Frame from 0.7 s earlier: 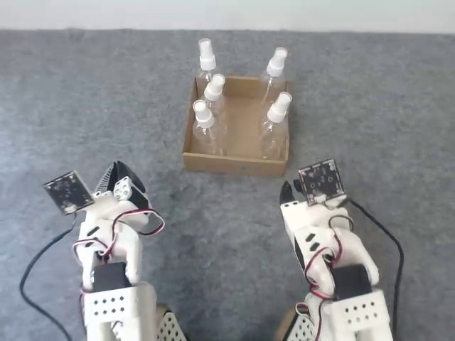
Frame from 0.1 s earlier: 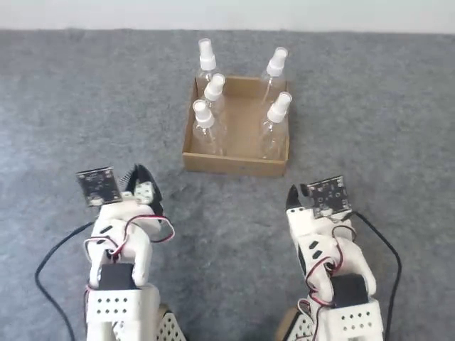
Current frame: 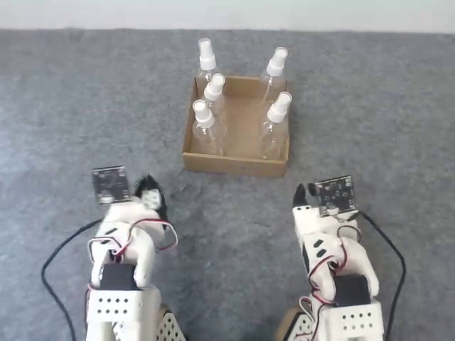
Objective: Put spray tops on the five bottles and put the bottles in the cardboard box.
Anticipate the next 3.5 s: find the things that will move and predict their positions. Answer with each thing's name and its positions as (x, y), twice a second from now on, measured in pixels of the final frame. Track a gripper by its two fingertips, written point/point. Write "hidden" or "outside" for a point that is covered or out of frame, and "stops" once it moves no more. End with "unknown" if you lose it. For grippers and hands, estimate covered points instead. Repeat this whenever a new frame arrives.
left gripper: (145, 177)/(149, 175) (148, 201)/(153, 200) (148, 214)/(153, 213) stops
right gripper: (301, 183)/(311, 183) (306, 219)/(314, 218) (307, 234)/(316, 233) stops

